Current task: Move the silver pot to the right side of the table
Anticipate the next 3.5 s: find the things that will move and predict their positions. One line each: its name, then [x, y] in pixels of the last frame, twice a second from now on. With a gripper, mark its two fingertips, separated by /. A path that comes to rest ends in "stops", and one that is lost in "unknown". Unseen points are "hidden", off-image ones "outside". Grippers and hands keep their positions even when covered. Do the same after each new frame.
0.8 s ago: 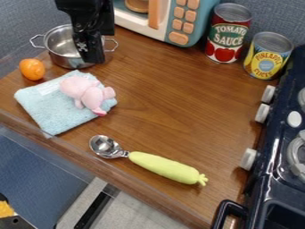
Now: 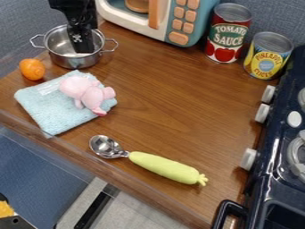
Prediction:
silver pot: [74, 46] [74, 46] [74, 45] [76, 41] [104, 32] [138, 22] [187, 53] [216, 76]
black robot gripper: [80, 52]/[92, 51] [78, 62]/[87, 52] [77, 67]/[82, 54] [76, 63]/[79, 56] [99, 55]/[102, 49] [128, 45]/[131, 40] [173, 75]/[177, 70] [200, 96]/[203, 90]

